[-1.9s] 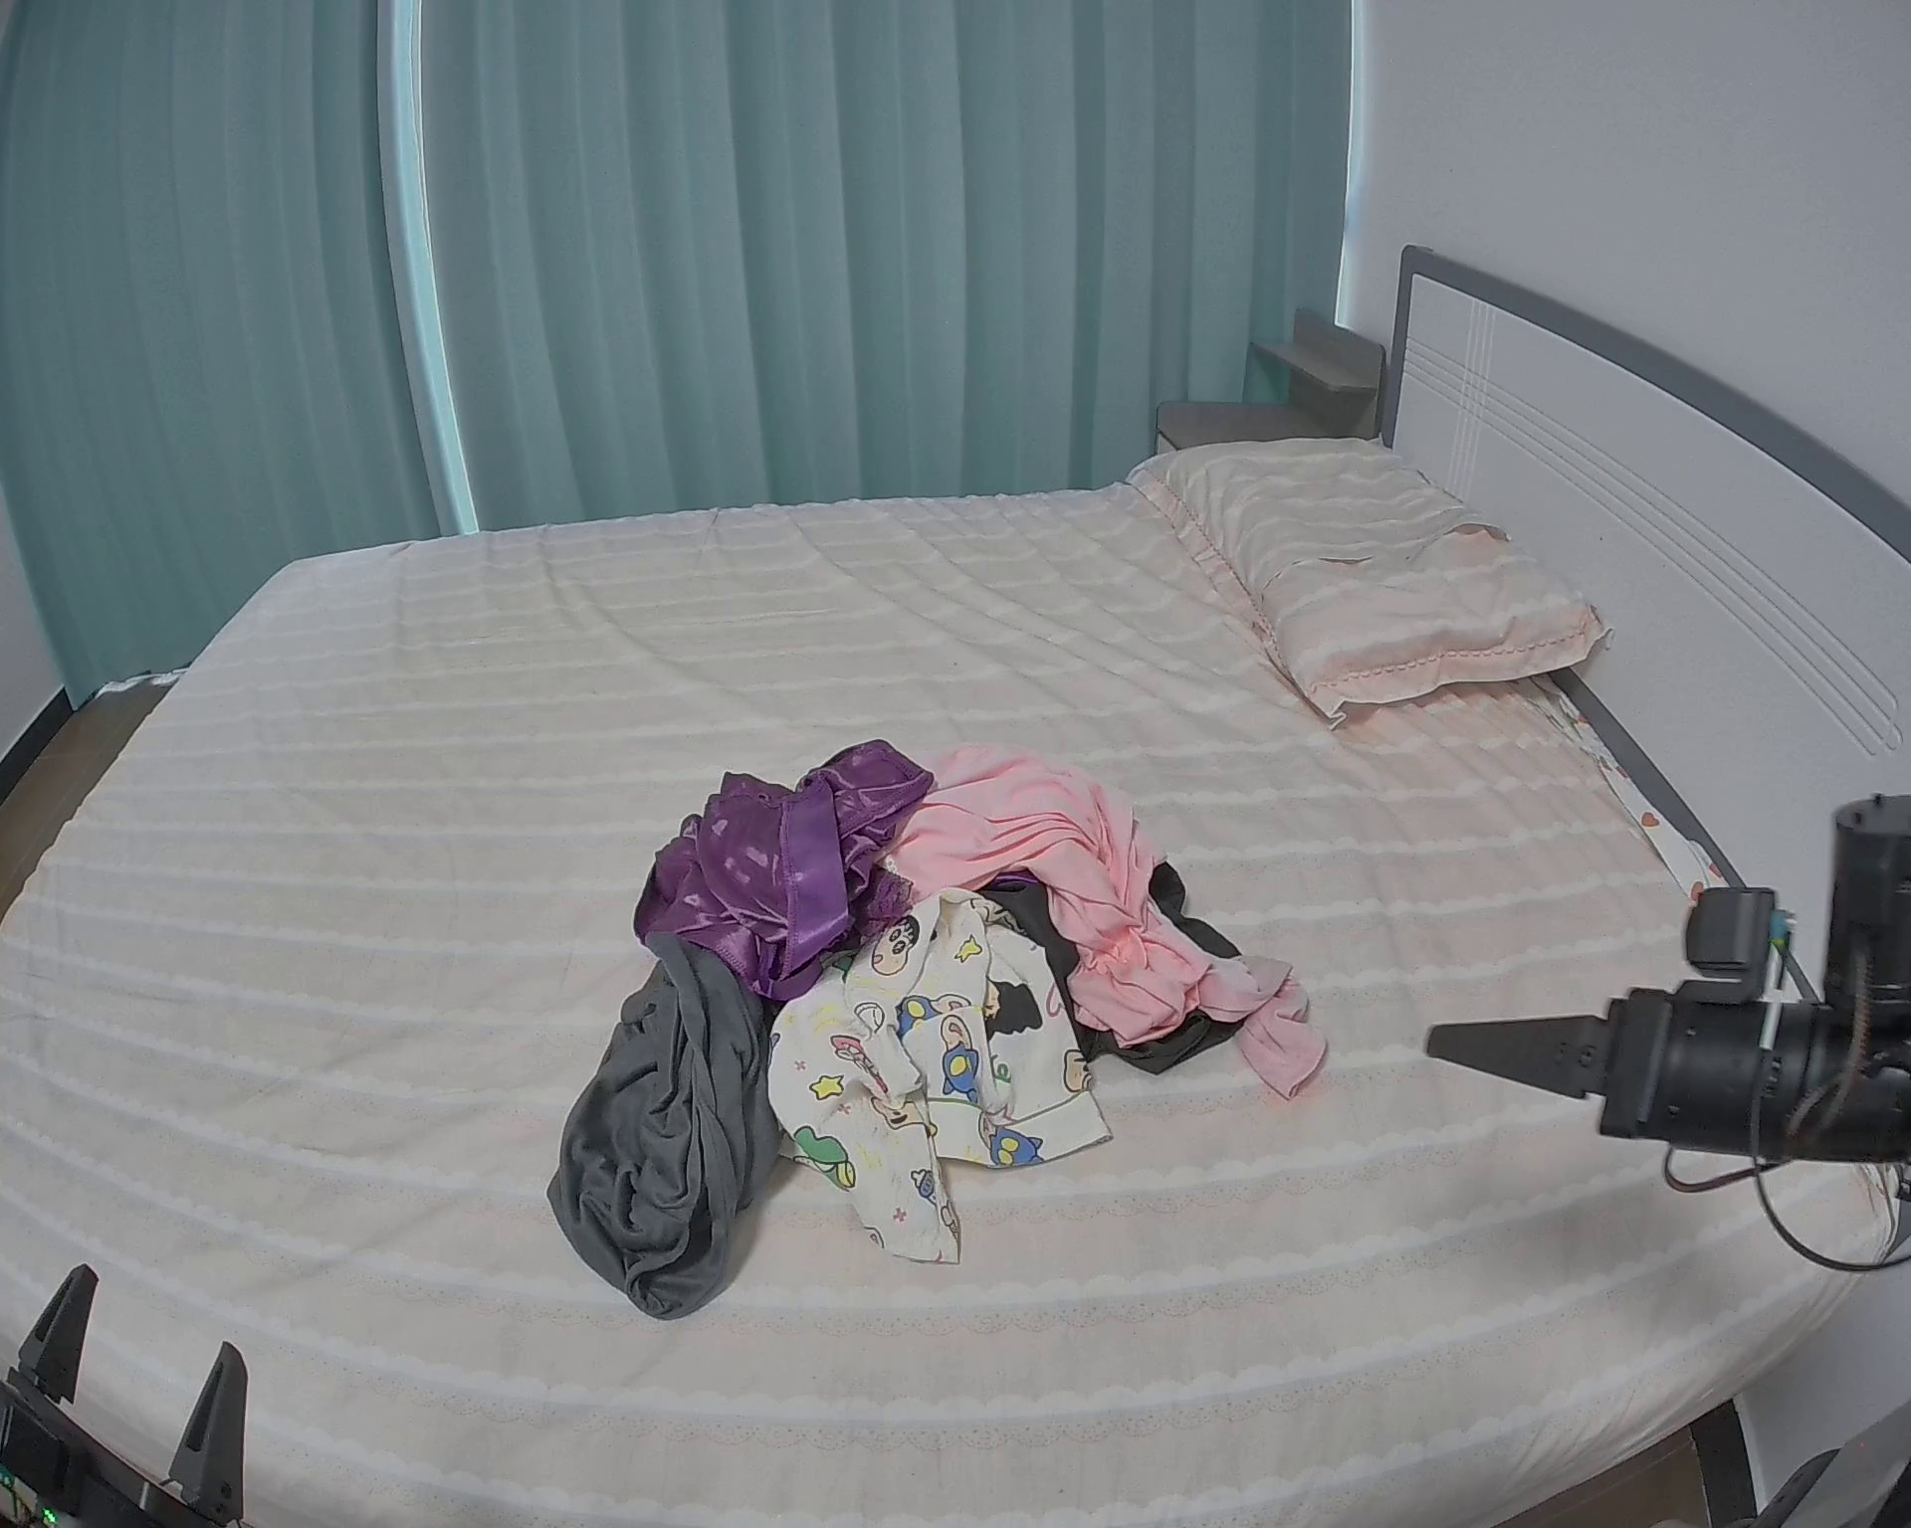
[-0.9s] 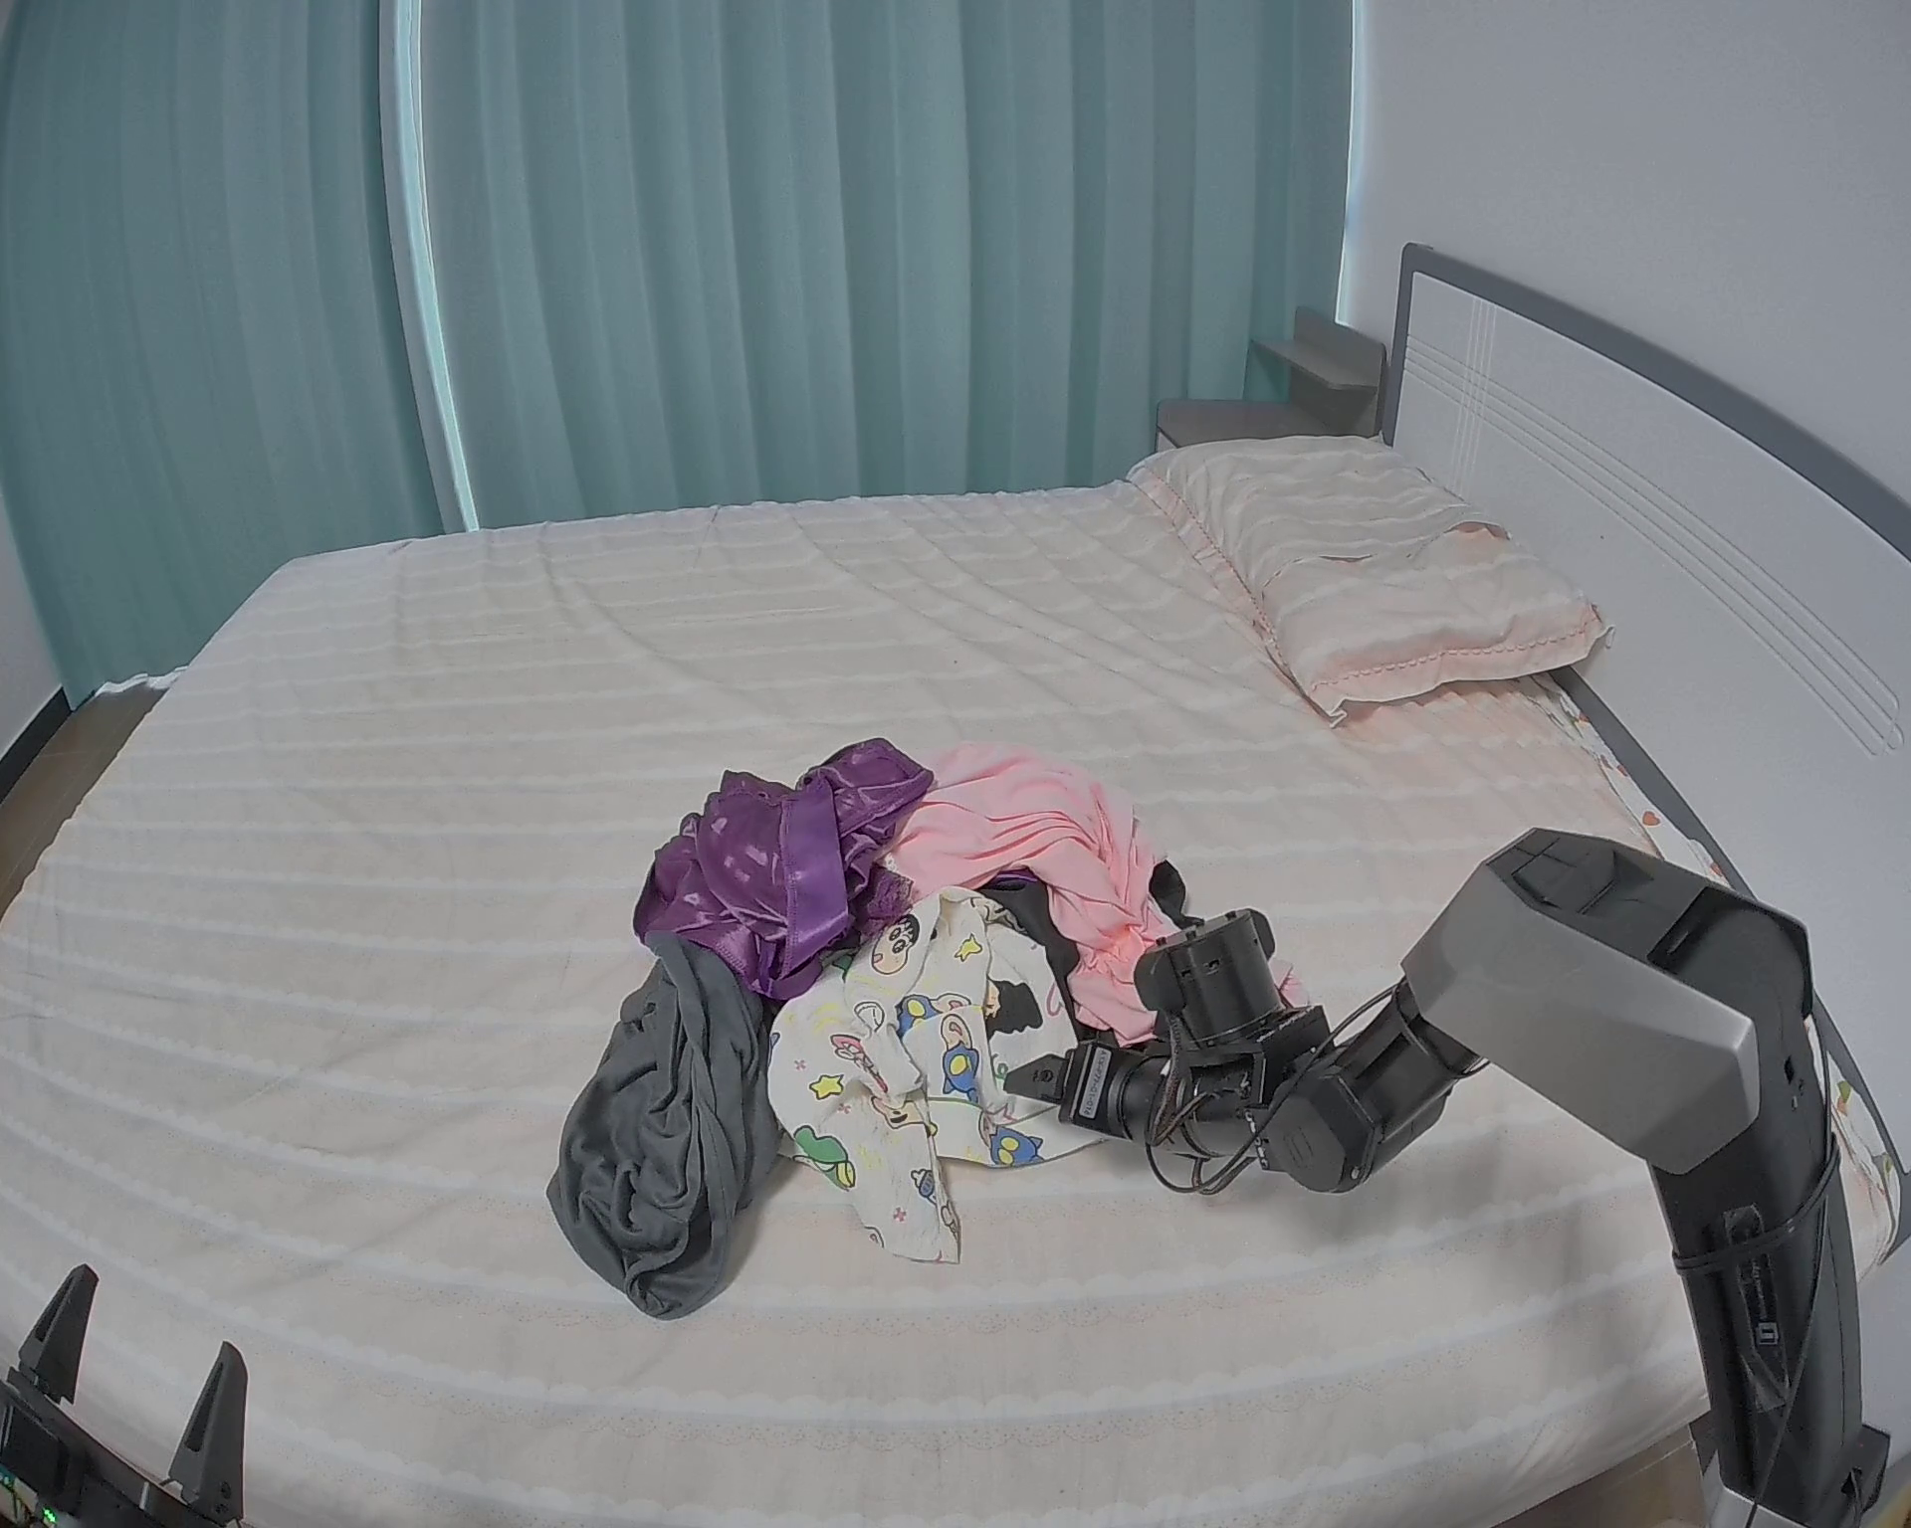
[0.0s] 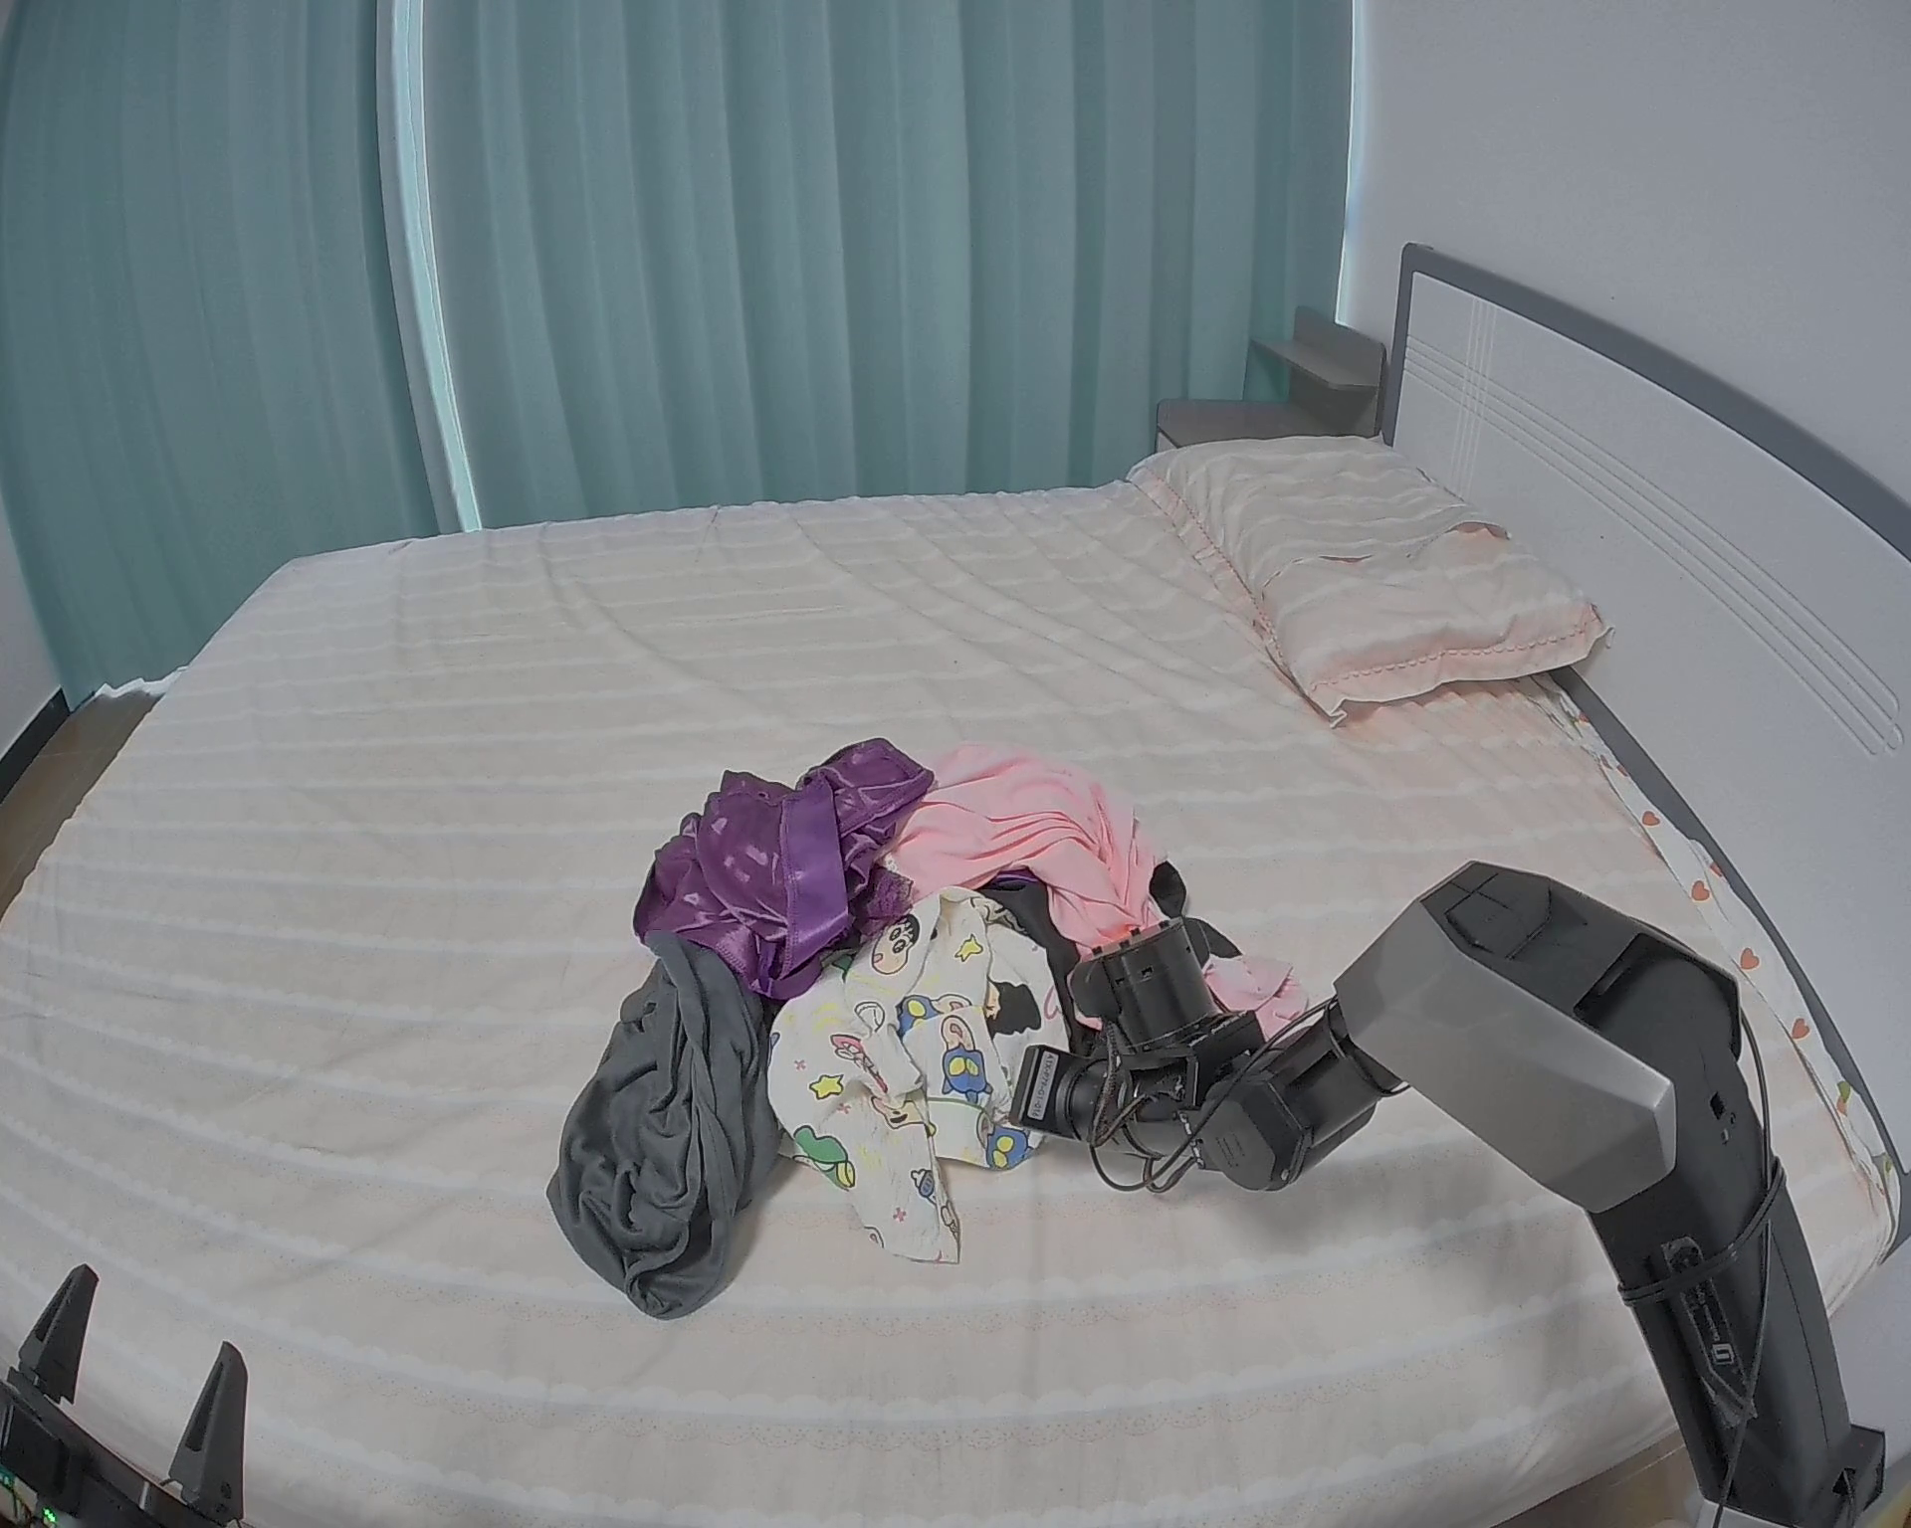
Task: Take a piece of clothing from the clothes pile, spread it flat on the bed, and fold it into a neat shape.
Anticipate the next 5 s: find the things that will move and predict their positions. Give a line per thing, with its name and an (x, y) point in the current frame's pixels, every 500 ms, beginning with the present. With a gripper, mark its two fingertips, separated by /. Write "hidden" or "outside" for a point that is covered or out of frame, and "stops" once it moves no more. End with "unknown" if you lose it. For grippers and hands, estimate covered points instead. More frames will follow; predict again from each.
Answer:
white cartoon-print pajama shirt: (923, 1062) (931, 1065) (968, 1082) (1026, 1139) (1100, 1165) (1147, 1142) (1150, 1097) (1150, 1063) (1150, 1060) (1161, 1031) (1178, 986)
robot's left gripper: (94, 1273)/(229, 1347) (94, 1273)/(229, 1347) (94, 1273)/(229, 1347) (94, 1273)/(229, 1347) (94, 1271)/(233, 1350) (84, 1168)/(217, 1329) (372, 1087)/(496, 1264) (709, 1033)/(872, 1141) (911, 1081)/(1078, 1140) (852, 1054)/(1009, 1080) (797, 1083)/(946, 1099)
robot's right gripper: (1032, 1098)/(1040, 1100) (1089, 1126)/(1095, 1128) (1169, 1216)/(1176, 1218) (1294, 1240)/(1300, 1241) (1460, 1158)/(1463, 1159) (1512, 1002)/(1513, 1006) (1482, 796)/(1483, 802) (1405, 732)/(1407, 738) (1368, 715)/(1370, 722) (1393, 667)/(1395, 675) (1443, 548)/(1444, 557)

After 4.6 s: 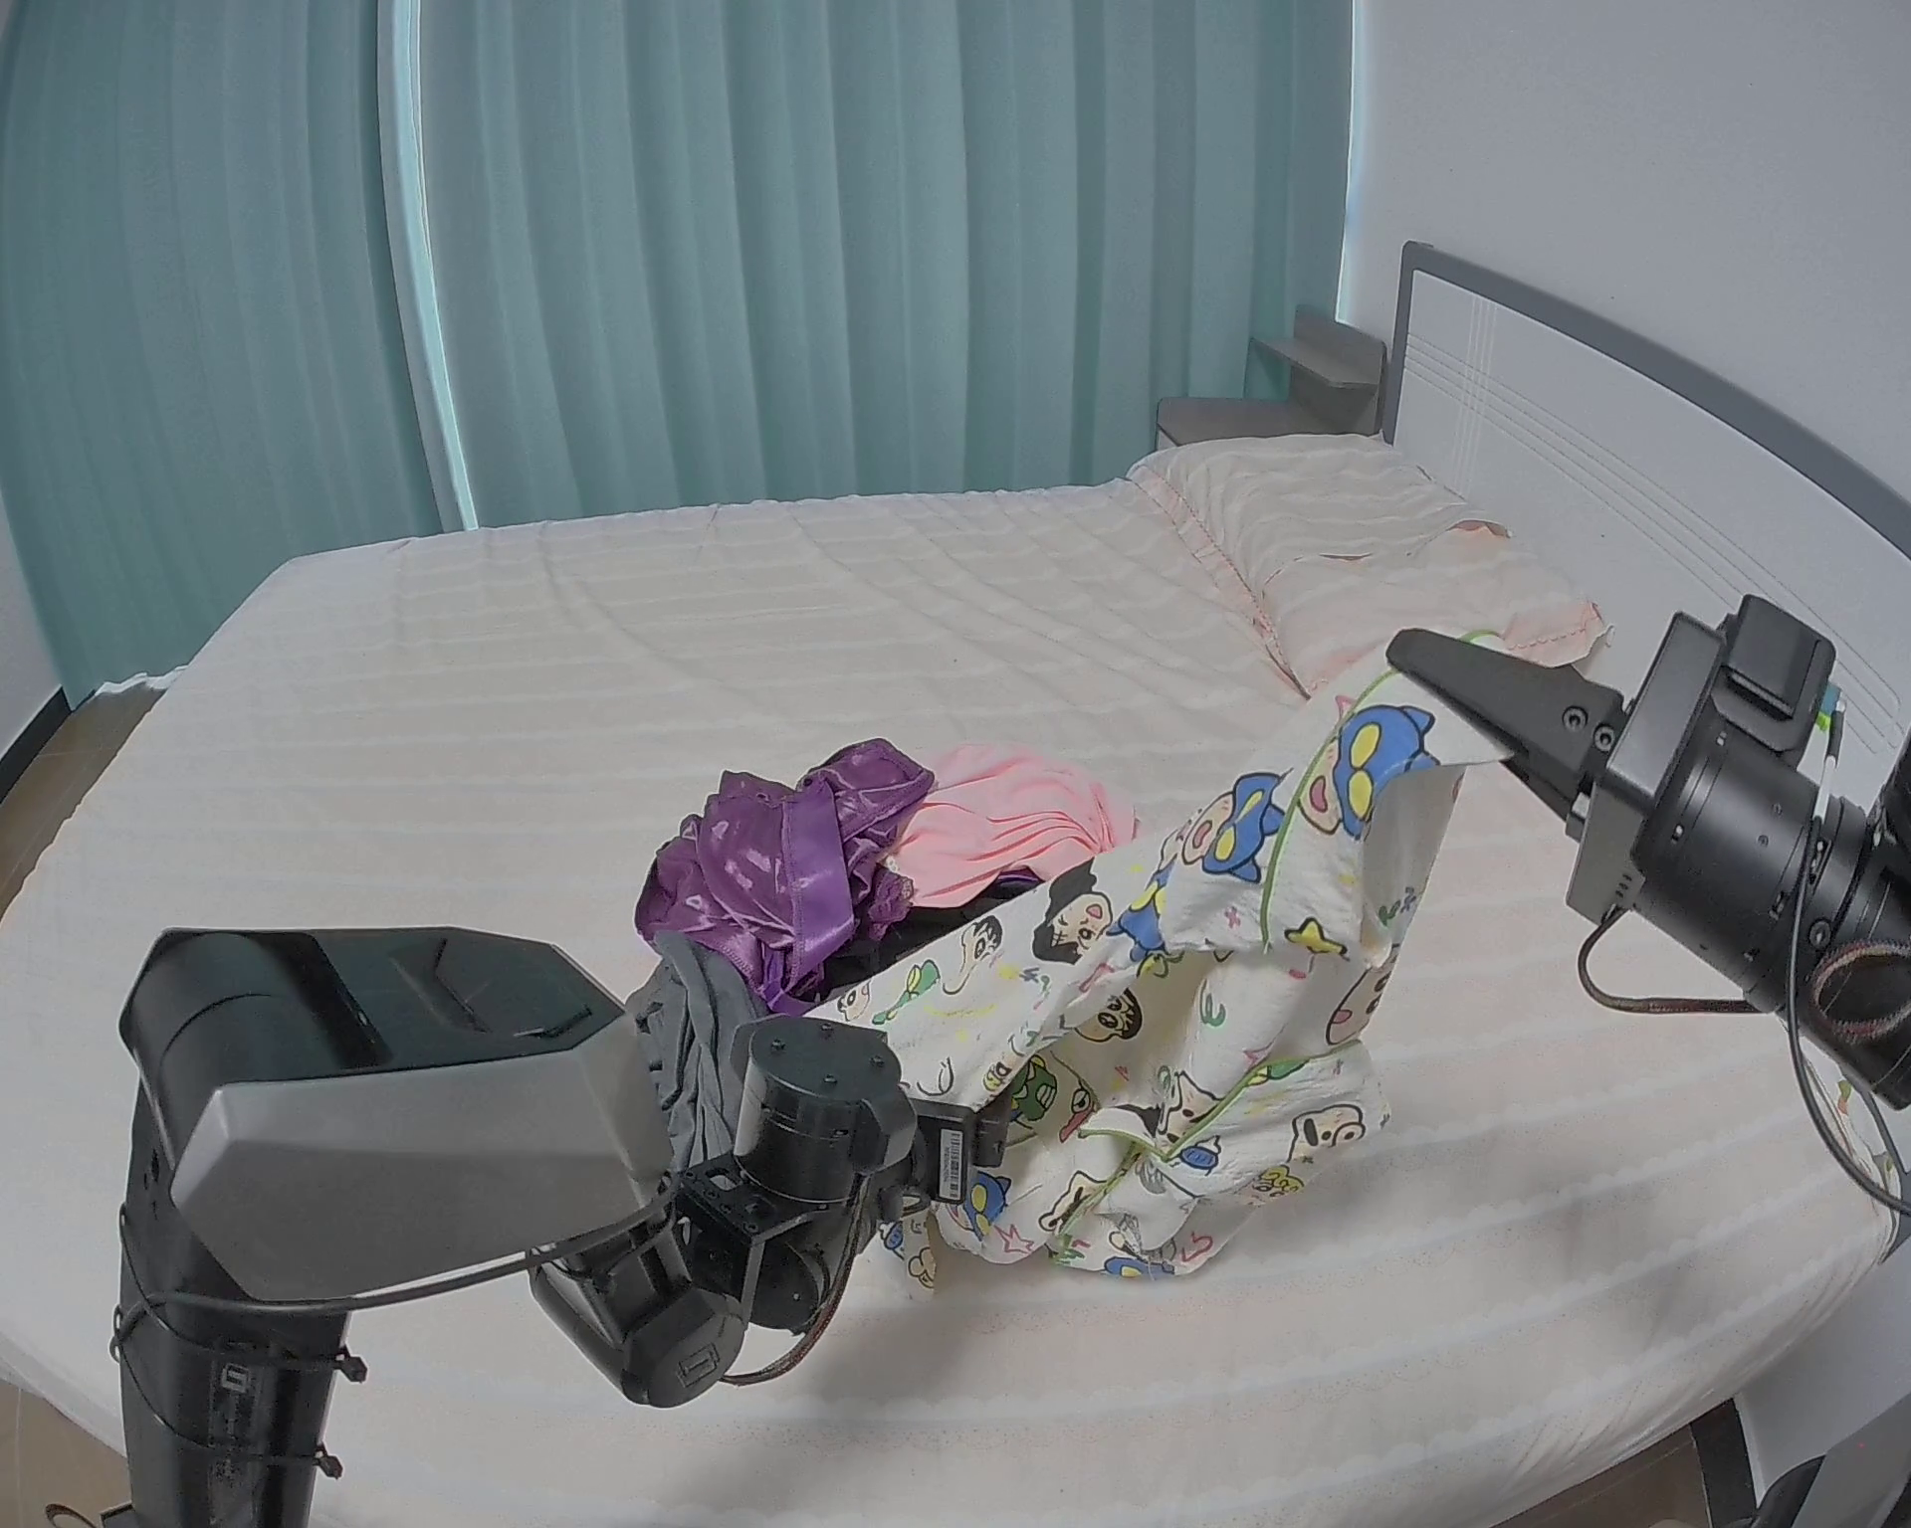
white cartoon-print pajama shirt: (1165, 1021) (1183, 973) (1187, 967) (1190, 985) (1177, 1012) (1150, 1027) (1150, 1087) (1154, 1092) (1159, 1107) (1164, 1122) (1137, 1047)
robot's left gripper: (832, 1062)/(986, 1083) (796, 1096)/(942, 1111) (800, 1121)/(940, 1132) (852, 1153)/(859, 1153) (801, 1043)/(808, 1042) (750, 1153)/(758, 1153) (740, 1301)/(850, 1320) (791, 1267)/(944, 1280) (802, 1317)/(914, 1333) (827, 1313)/(833, 1314) (697, 1037)/(704, 1036)
robot's right gripper: (1411, 626)/(1412, 634) (1451, 530)/(1452, 539) (1457, 513)/(1458, 522) (1475, 553)/(1477, 561) (1523, 596)/(1525, 603) (1540, 601)/(1542, 608) (1535, 603)/(1537, 610) (1533, 617)/(1535, 624) (1532, 636)/(1534, 643) (1534, 688)/(1536, 694) (1581, 643)/(1583, 649)

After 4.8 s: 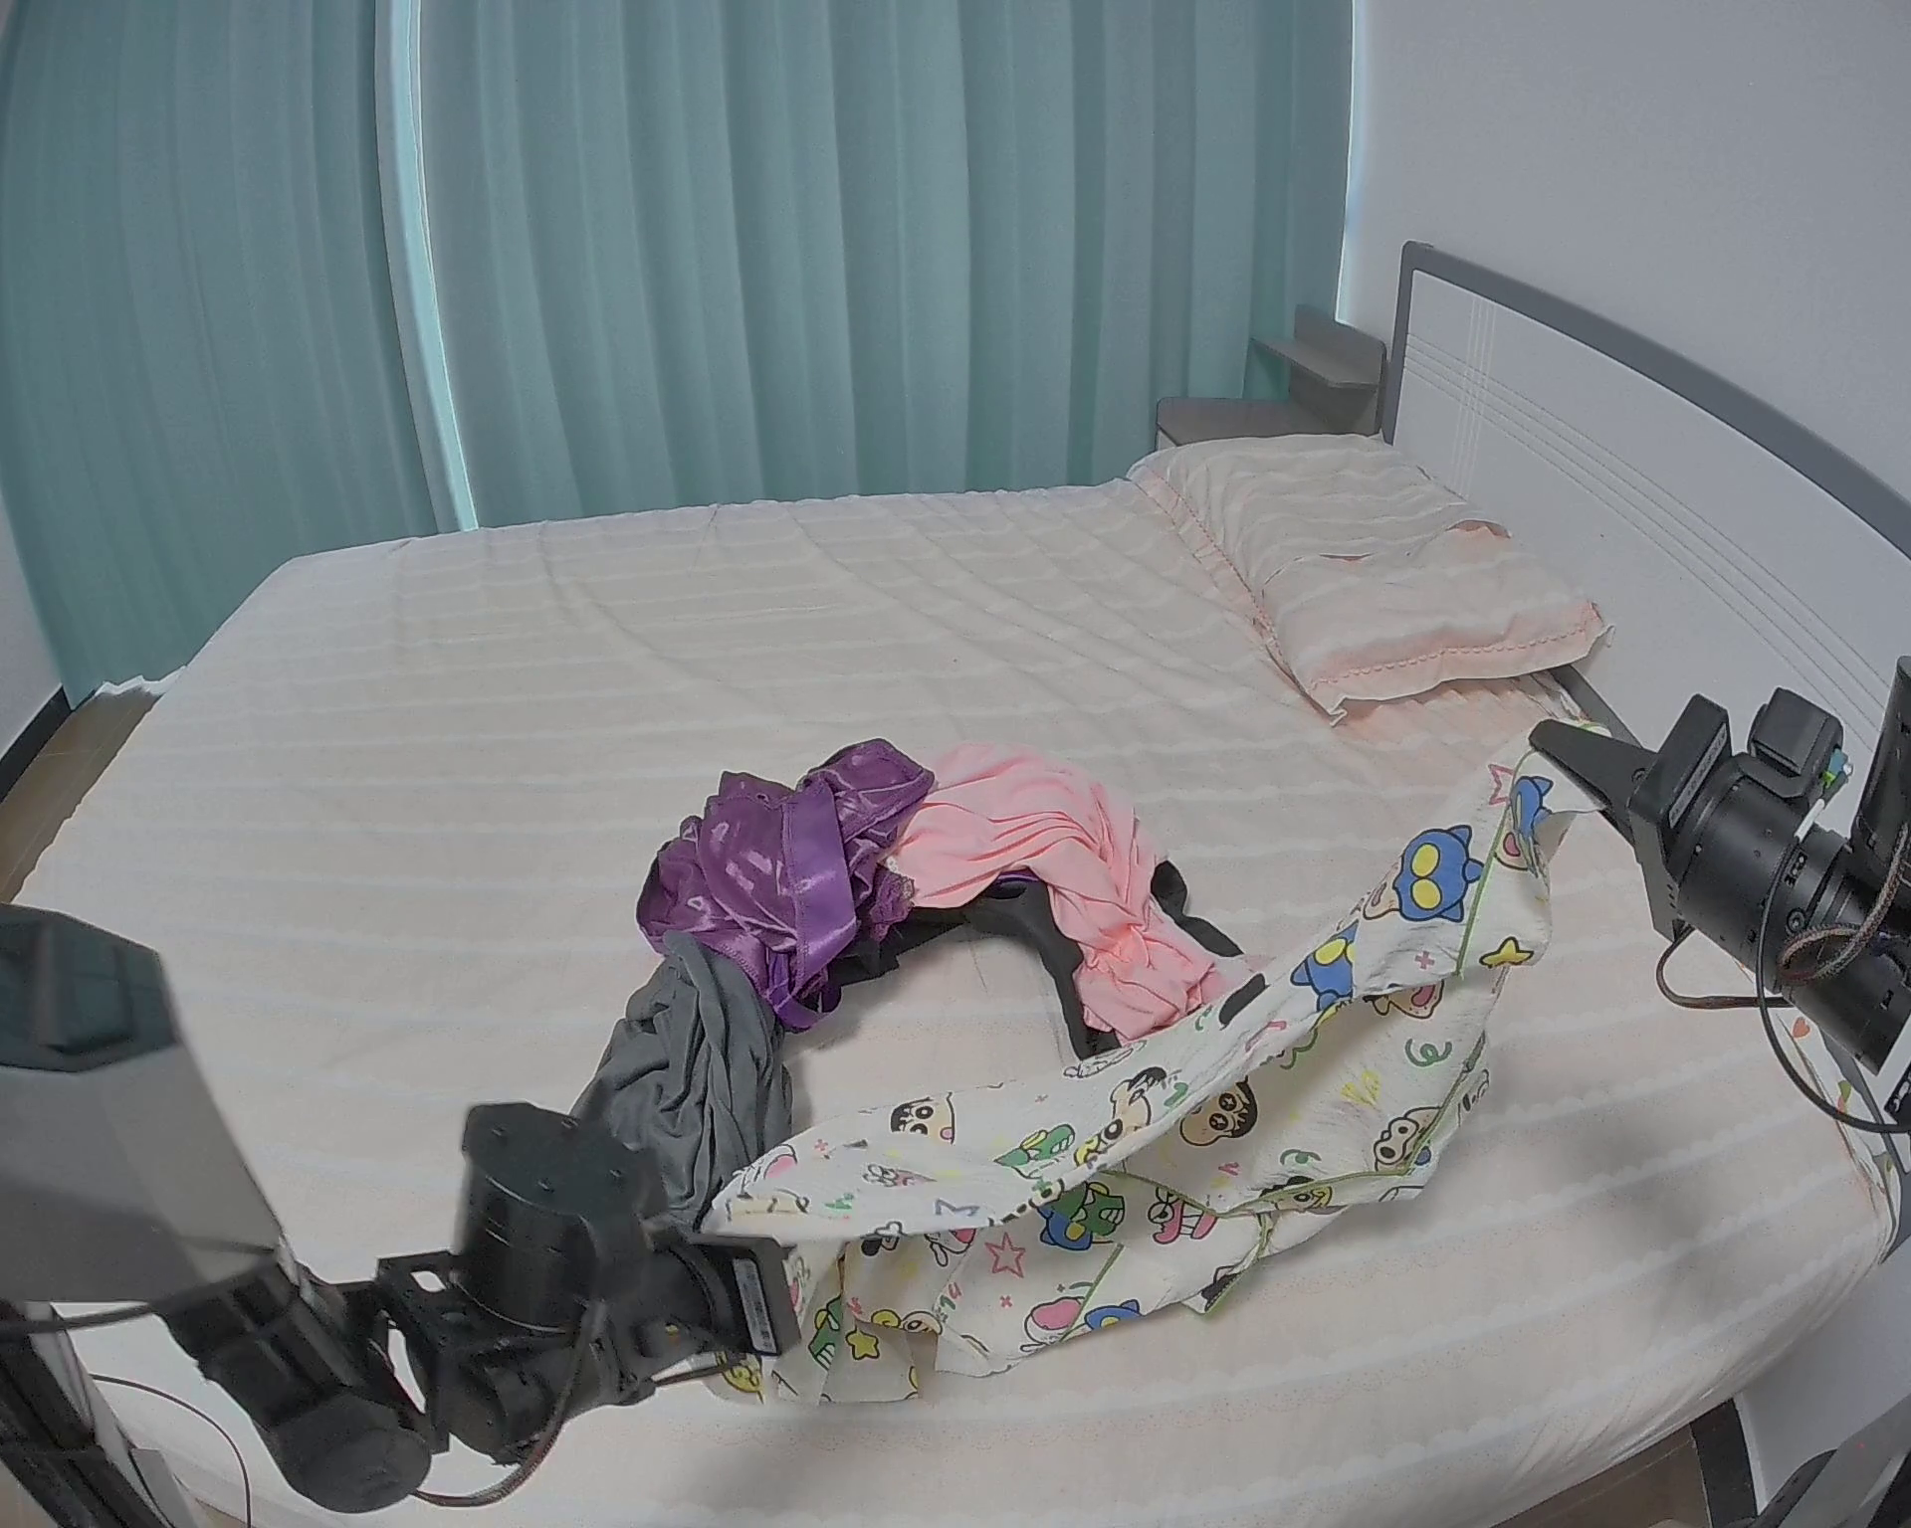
white cartoon-print pajama shirt: (1167, 1131) (1091, 922) (1042, 827) (1086, 1123) (1068, 1158) (1049, 1155) (1031, 1108) (1024, 1093) (1039, 1097) (1076, 1102) (1112, 1106)
robot's left gripper: (764, 1206)/(771, 1207) (607, 680)/(613, 675) (559, 670)/(565, 664) (804, 1069)/(811, 1066) (806, 1107)/(813, 1104) (808, 1121)/(814, 1117) (788, 1107)/(794, 1103) stops
robot's right gripper: (1548, 727)/(1551, 734) (1649, 394)/(1651, 401) (1620, 516)/(1622, 524) (1403, 951)/(1405, 957) (1340, 1011)/(1343, 1015) (1314, 1026)/(1317, 1030) (1326, 1011)/(1329, 1016) stops

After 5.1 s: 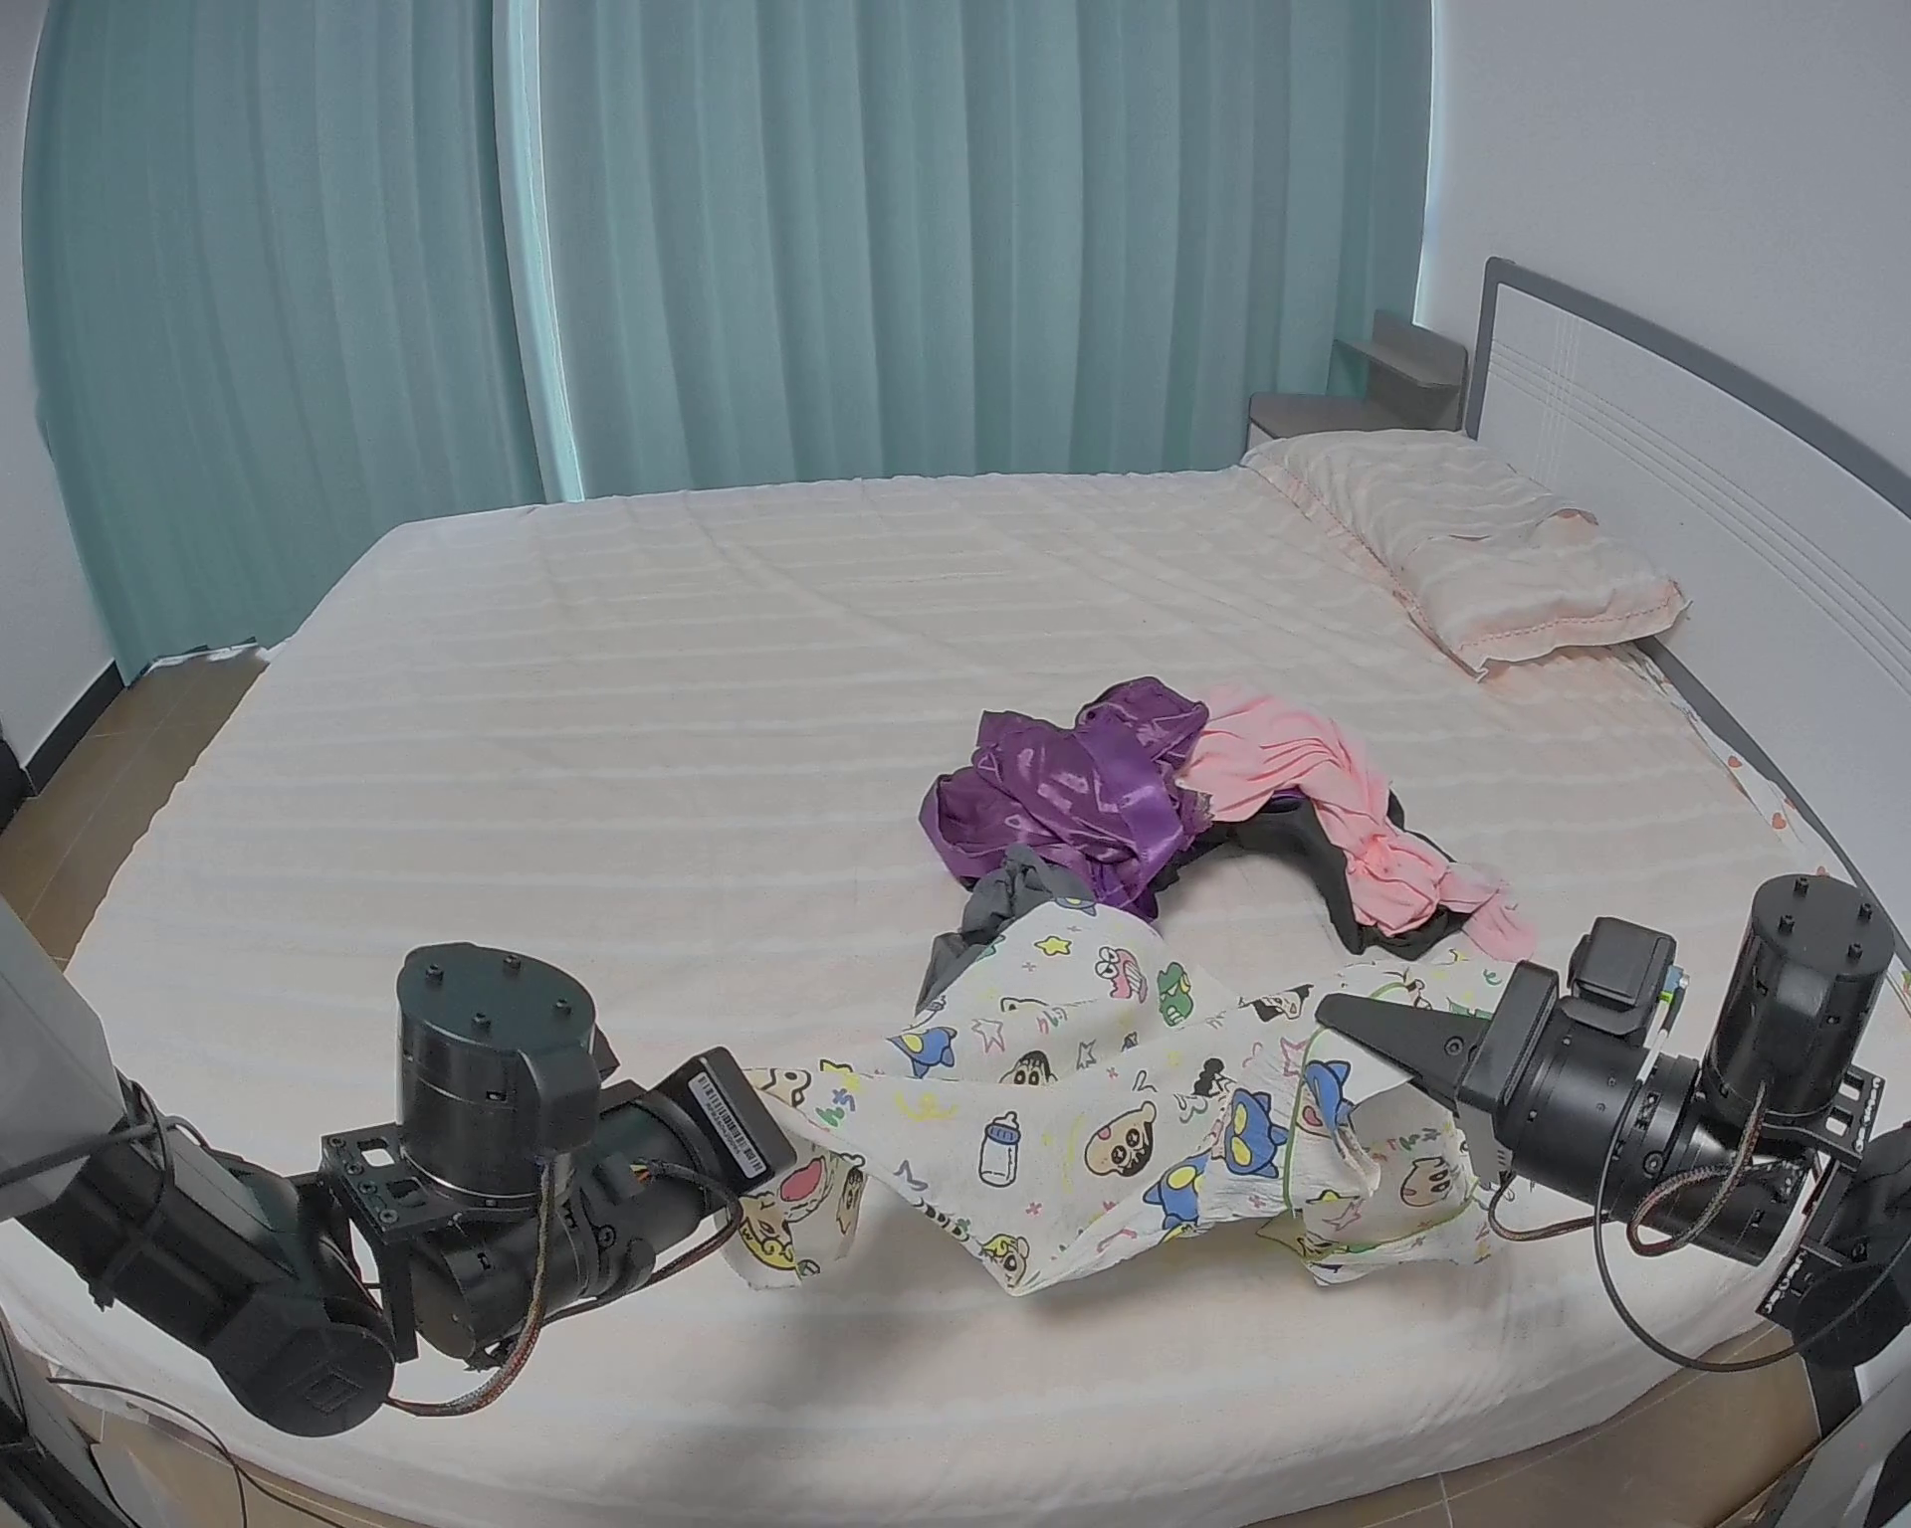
white cartoon-print pajama shirt: (1120, 1107) (1148, 1130) (1170, 1155) (1170, 1182) (1177, 1193) (1178, 1200) (1163, 1187) (1126, 1184) (1090, 1180) (1071, 1134) (1046, 1070)
robot's left gripper: (782, 1101)/(788, 1097) (783, 1101)/(789, 1097) (786, 1104)/(792, 1100) (789, 1108)/(794, 1104) (790, 1111)/(795, 1107) (787, 1104)/(793, 1101) (764, 1106)/(770, 1102) (635, 1030)/(640, 1026) (400, 919)/(403, 915) (489, 866)/(494, 861) (641, 783)/(647, 778)
robot's right gripper: (1328, 1006)/(1330, 1011) (1326, 1008)/(1328, 1013) (1324, 1011)/(1326, 1016) (1323, 1013)/(1325, 1017) (1323, 1013)/(1325, 1017) (1328, 1007)/(1330, 1011) (1407, 951)/(1409, 956) (1672, 805)/(1667, 809) outside (1682, 529)/(1679, 534) (1500, 504)/(1503, 509)

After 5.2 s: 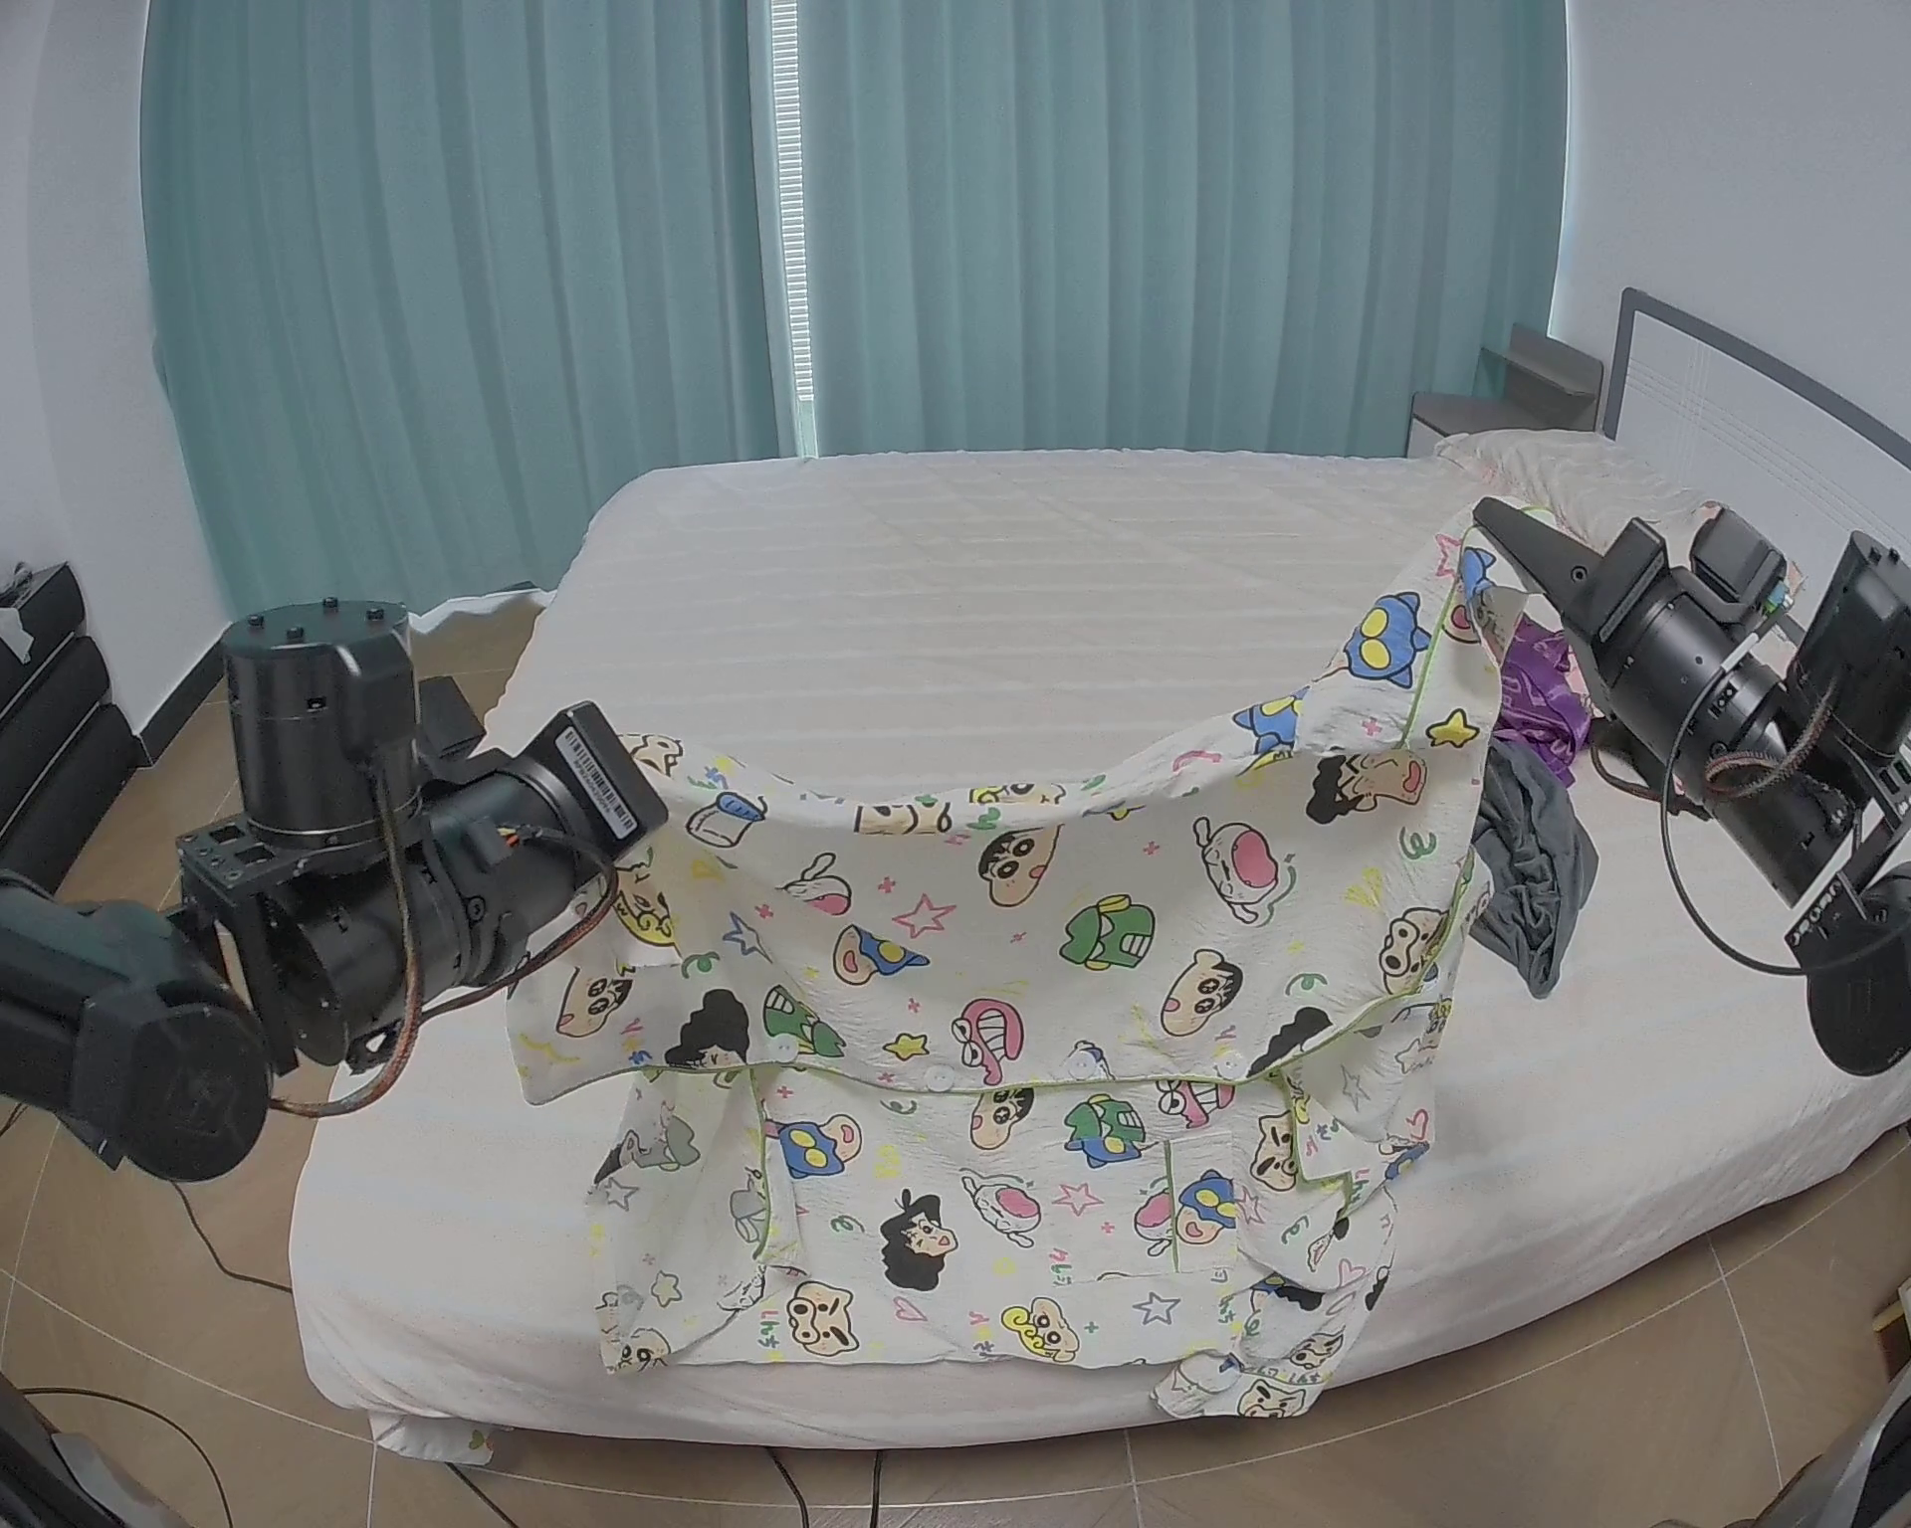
white cartoon-print pajama shirt: (1030, 1047) (1048, 1065) (1060, 1077) (1057, 1101) (1049, 1125) (1043, 1147) (1039, 1158) (1034, 1168) (1029, 1178) stops
robot's left gripper: (658, 774)/(663, 769) (686, 759)/(691, 754) (704, 796)/(710, 792) (714, 828)/(719, 824) (715, 859)/(720, 855) (714, 887)/(719, 883) (696, 891)/(704, 885) (603, 899)/(692, 830) (557, 927)/(639, 854) (577, 905)/(658, 821) (585, 975)/(669, 883)
robot's right gripper: (1486, 505)/(1488, 510) (1459, 483)/(1461, 487) (1426, 523)/(1429, 527) (1390, 568)/(1394, 573) (1359, 612)/(1363, 616) (1316, 682)/(1320, 685) (1275, 731)/(1280, 734) (1249, 698)/(1315, 780) (1285, 830)/(1336, 925) (1302, 743)/(1359, 842) (1335, 902)/(1407, 978)

